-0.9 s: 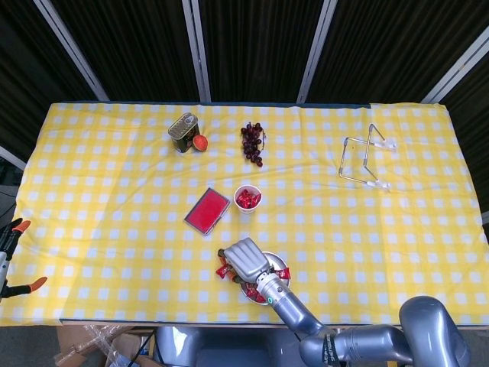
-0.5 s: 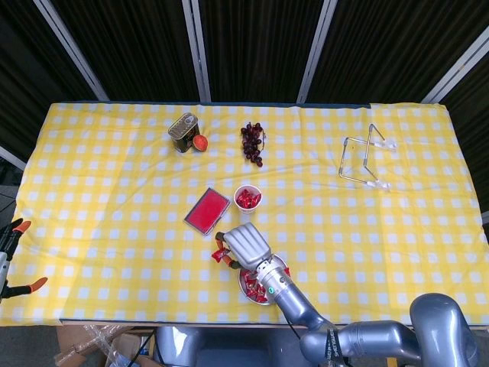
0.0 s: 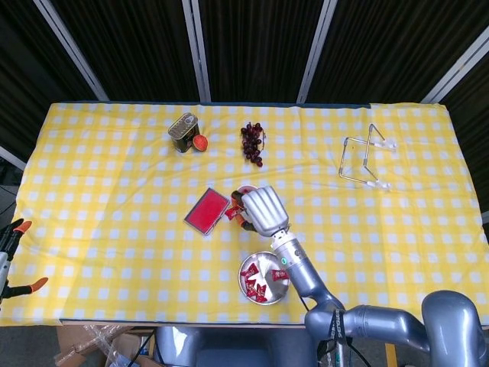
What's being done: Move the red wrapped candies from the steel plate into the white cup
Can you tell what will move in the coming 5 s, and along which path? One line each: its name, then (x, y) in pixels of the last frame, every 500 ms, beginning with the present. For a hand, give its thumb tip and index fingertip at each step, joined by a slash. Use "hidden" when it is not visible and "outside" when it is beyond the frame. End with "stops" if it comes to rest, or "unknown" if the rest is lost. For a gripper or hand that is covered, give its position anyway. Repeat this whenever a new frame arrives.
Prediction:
red wrapped candy: (233, 212) (255, 192) (255, 196) stops
right robot hand: (236, 215)/(234, 207) (258, 195)/(257, 189) (259, 200)/(257, 192) (258, 199)/(253, 181) (264, 202)/(258, 181) (284, 226)/(277, 204) (277, 271)/(270, 251) (280, 280)/(271, 265) (280, 281)/(273, 266) (283, 281)/(279, 268) (278, 274)/(276, 265)

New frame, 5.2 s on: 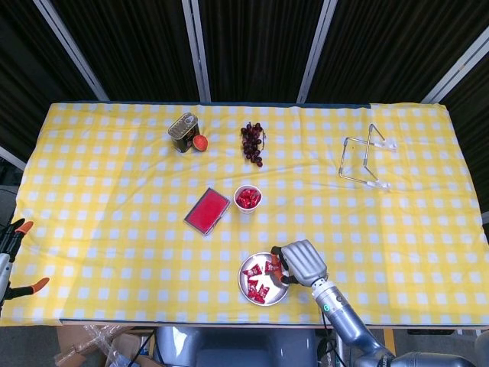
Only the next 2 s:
red wrapped candy: (273, 267) (261, 225) (254, 204) (251, 195) (251, 195)
right robot hand: (276, 271)/(274, 264) (265, 229)/(265, 221) (256, 209)/(255, 201) (253, 202)/(250, 187) (252, 201)/(247, 178)

